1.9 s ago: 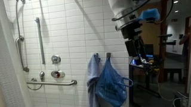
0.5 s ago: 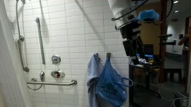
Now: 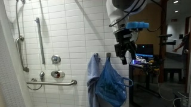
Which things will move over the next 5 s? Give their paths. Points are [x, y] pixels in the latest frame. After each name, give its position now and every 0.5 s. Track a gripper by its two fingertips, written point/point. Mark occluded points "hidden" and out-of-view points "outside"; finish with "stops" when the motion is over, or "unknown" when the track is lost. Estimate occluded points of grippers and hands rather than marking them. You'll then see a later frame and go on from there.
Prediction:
gripper: [134, 60]/[126, 65] [123, 62]/[113, 65] [115, 65]/[106, 69] [114, 67]/[105, 71] [109, 65]/[100, 67] [107, 64]/[98, 66] [107, 66]/[99, 68] [105, 65]/[97, 67] [102, 63]/[94, 65] [100, 62]/[92, 63] [99, 63]/[91, 64]

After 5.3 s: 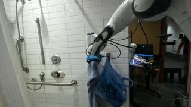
light blue towel: [93, 81] [93, 81] [94, 81] [94, 82] [96, 82] [103, 84] [108, 83] [109, 78] [111, 72] [115, 69] [118, 68]
gripper: [98, 64]/[91, 65] [99, 64]/[91, 65] [97, 65]/[94, 66] [95, 66]/[94, 66] [97, 67]/[97, 67] [104, 68]/[103, 68] [107, 65]/[107, 65] [109, 57]/[109, 57] [111, 45]/[110, 45] [113, 37]/[112, 37] [117, 34]/[116, 34]

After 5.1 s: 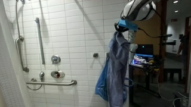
light blue towel: [118, 68] [122, 67] [122, 67] [123, 67] [123, 66] [123, 65] [123, 64] [123, 62] [123, 53] [125, 40] [125, 42]
gripper: [117, 35]/[117, 34] [120, 31]/[120, 31] [121, 30]/[121, 30] [122, 29]/[121, 29] [120, 25]/[120, 25] [119, 24]/[119, 23] [121, 22]/[121, 21] [121, 21]/[121, 21] [121, 12]/[121, 11] outside outside

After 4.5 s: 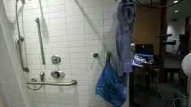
light blue towel: [125, 40] [125, 42] [124, 45] [122, 50] [120, 55] [118, 61] [117, 67] [116, 67] [119, 60] [122, 49] [122, 46]
gripper: outside outside [118, 6]/[118, 6] [115, 11]/[115, 11] [112, 16]/[111, 16] [108, 24]/[108, 24] [107, 32]/[106, 32] [107, 33]/[107, 33] [109, 27]/[109, 27] [117, 11]/[116, 10] [118, 6]/[118, 6]

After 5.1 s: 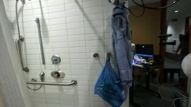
light blue towel: [122, 46] [121, 54] [119, 58] [116, 66] [115, 68] [115, 68] [116, 68] [116, 69] [117, 69] [117, 69] [118, 68]
gripper: [118, 7]/[117, 7] [113, 17]/[113, 17] [109, 22]/[109, 22] [104, 33]/[104, 32] [104, 34]/[103, 34] [104, 34]/[103, 34] [104, 33]/[104, 33] [104, 32]/[104, 32] [109, 32]/[109, 31] [112, 32]/[111, 31] [111, 27]/[111, 27]

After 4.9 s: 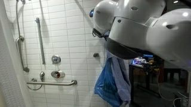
light blue towel: [118, 68] [119, 66] [120, 65] [120, 64] [119, 65] [118, 66] [118, 66] [119, 66] [121, 66] [123, 67] [125, 68]
gripper: [111, 28]/[111, 28] [110, 23]/[110, 22] [111, 18]/[111, 18] [111, 17]/[110, 17] [108, 20]/[108, 20] [109, 24]/[109, 24] [109, 26]/[108, 26] [111, 26]/[110, 26] [114, 23]/[114, 23] [118, 22]/[118, 22] [123, 23]/[122, 23]

